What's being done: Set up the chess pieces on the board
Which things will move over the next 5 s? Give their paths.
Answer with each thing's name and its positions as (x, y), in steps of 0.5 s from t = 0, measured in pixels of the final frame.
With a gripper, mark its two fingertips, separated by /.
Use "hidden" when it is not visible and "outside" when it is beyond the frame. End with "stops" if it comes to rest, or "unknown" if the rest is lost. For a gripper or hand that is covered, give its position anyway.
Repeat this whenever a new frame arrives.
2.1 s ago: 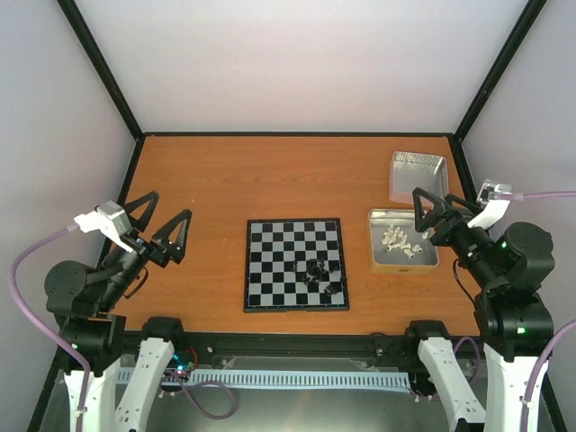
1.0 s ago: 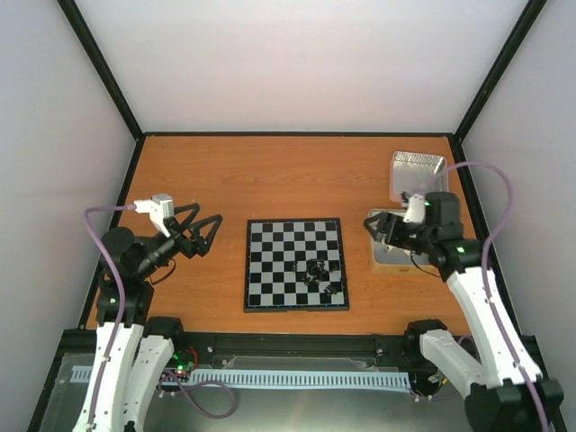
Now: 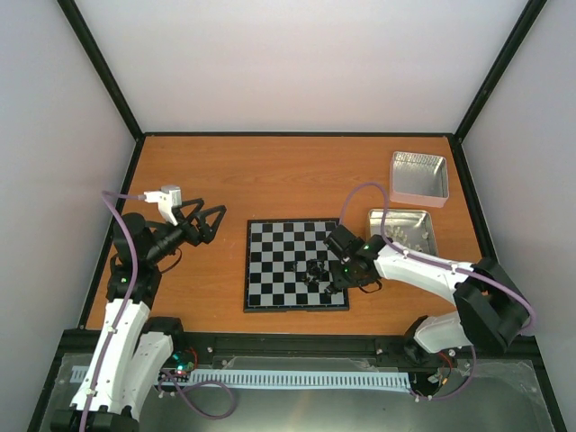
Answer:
black chess piece: (336, 286) (336, 286) (310, 269) (280, 249) (268, 243) (267, 245) (266, 242) (257, 232) (246, 219) hidden hidden
robot's left gripper: (203, 201)/(224, 208) (204, 201)/(225, 208) (240, 215)/(252, 216) (266, 230)/(270, 228) (269, 236)/(270, 234) (267, 241)/(269, 241) (267, 242)/(268, 241) (252, 225)/(254, 225) (241, 210)/(243, 210) (268, 208)/(270, 208) (269, 217)/(271, 217)
robot's right gripper: (340, 281)/(350, 280) (339, 278)/(345, 278) (304, 248)/(309, 245) (276, 249)/(278, 244) (272, 253)/(274, 247) (269, 251)/(271, 246) (268, 253)/(272, 245) (282, 249)/(298, 236) (328, 234)/(352, 233) (326, 234)/(349, 233) (323, 235)/(346, 235)

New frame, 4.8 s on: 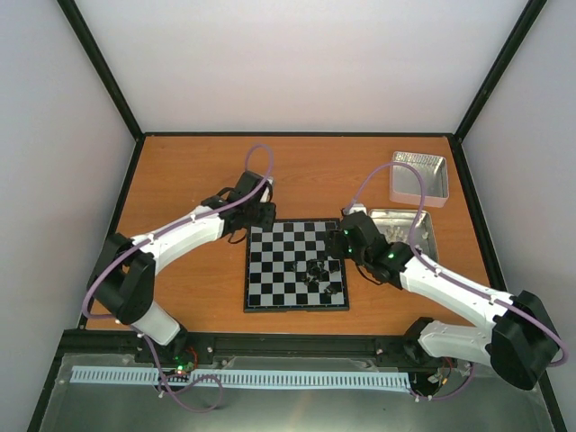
black chess piece: (293, 267) (293, 267) (293, 267) (293, 267) (293, 267) (293, 267) (293, 267) (293, 267) (293, 267) (293, 266) (292, 254)
robot's left gripper: (269, 213)/(271, 214) (269, 220)/(271, 221) (270, 221)/(272, 222) (275, 223)/(277, 223) (275, 223)/(281, 225) (272, 209)/(287, 211) (238, 211)/(257, 212) (263, 236)/(278, 239) (233, 238)/(251, 234) stops
robot's right gripper: (324, 235)/(348, 235) (322, 235)/(346, 235) (322, 235)/(345, 235) (321, 236)/(344, 235) (321, 238)/(344, 238) (318, 241)/(340, 241) (323, 264)/(337, 263) (311, 259)/(326, 257) (290, 258)/(304, 256) (288, 263)/(298, 262) (292, 263)/(297, 263)

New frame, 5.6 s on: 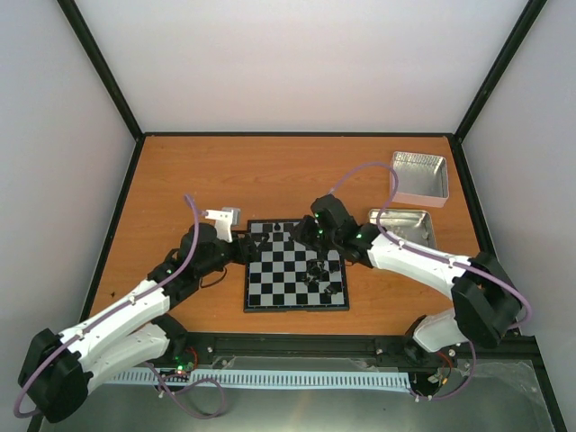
black chess piece: (291, 239) (285, 231) (278, 228) (276, 227) (276, 227) hidden hidden hidden hidden (267, 227) (267, 227)
robot's left gripper: (252, 234)/(269, 236) (266, 232)/(278, 238) (274, 232)/(281, 235) (275, 229)/(279, 230) (276, 227)/(277, 227) (263, 225)/(265, 225) (254, 230)/(255, 230) (257, 234)/(258, 234) (256, 231)/(258, 231) (261, 226)/(263, 227) (263, 225)/(268, 226)
robot's right gripper: (291, 232)/(296, 235) (288, 228)/(290, 234) (282, 222)/(283, 228) (279, 222)/(281, 228) (278, 221)/(283, 234) (314, 213)/(328, 226) (329, 222)/(348, 231) (337, 224)/(357, 232) stops

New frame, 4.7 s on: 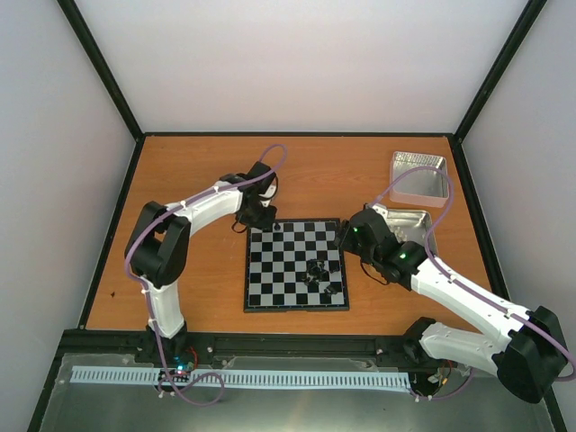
robot's left gripper: (263, 225)/(265, 225) (261, 223)/(270, 225) (243, 209)/(258, 212) (212, 198)/(235, 201) stops
robot's right gripper: (337, 227)/(358, 235) (337, 227)/(357, 235) (324, 243)/(343, 244) (301, 274)/(315, 271) (297, 277)/(306, 274) (300, 275)/(303, 274) (306, 243)/(309, 243) (323, 231)/(326, 230) (328, 228)/(331, 227) (328, 227)/(333, 227) (329, 225)/(341, 225)

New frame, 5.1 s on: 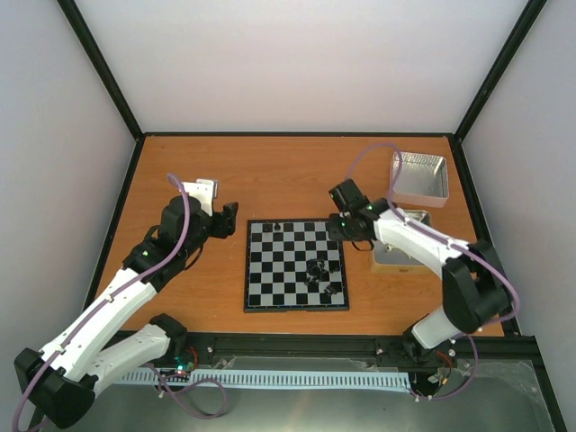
black chess piece: (325, 274) (325, 274) (325, 274) (323, 268) (320, 259) (303, 252) (288, 259) (279, 268) hidden hidden (281, 249)
robot's left gripper: (212, 201)/(236, 204) (213, 201)/(238, 204) (214, 201)/(238, 204) (214, 201)/(238, 204) (241, 215)/(260, 220) (279, 244)/(290, 247) (257, 245)/(272, 242) (238, 248)/(254, 242) (235, 246)/(251, 240) (235, 248)/(251, 241) (253, 238)/(267, 236)
robot's right gripper: (332, 231)/(344, 232) (338, 260)/(348, 263) (331, 267)/(339, 269) (331, 264)/(335, 265) (329, 251)/(332, 252) (301, 242)/(304, 243) (293, 241)/(302, 243) (279, 261)/(291, 261) (280, 270)/(291, 268) (288, 269)/(292, 268) (283, 254)/(287, 252)

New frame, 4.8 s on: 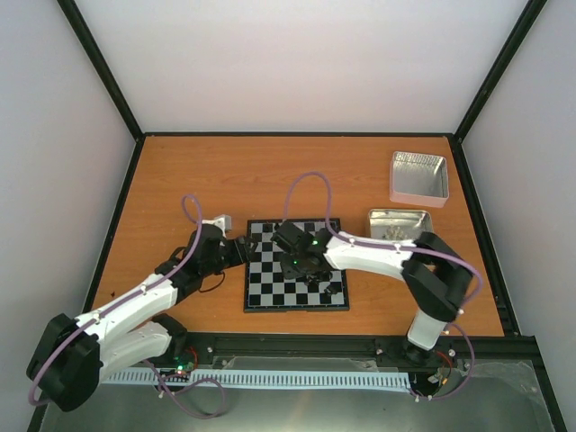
black chess piece: hidden (280, 248) (276, 240) (274, 237) (271, 233) hidden hidden hidden hidden (256, 238) (256, 238)
robot's left gripper: (241, 247)/(257, 242) (265, 229)/(275, 229) (273, 239)/(277, 238) (276, 238)/(277, 238) (266, 232)/(267, 232) (251, 229)/(253, 229) (257, 231)/(259, 232) (257, 232)/(259, 232) (249, 227)/(263, 229) (239, 211)/(259, 212) (239, 209)/(258, 210)
robot's right gripper: (289, 268)/(294, 267) (279, 247)/(283, 244) (275, 244)/(278, 241) (274, 244)/(277, 240) (273, 247)/(286, 234) (298, 243)/(315, 236) (309, 243)/(327, 238) (307, 246)/(325, 241) (307, 247)/(325, 243) (320, 269)/(335, 266) (327, 295)/(335, 293)

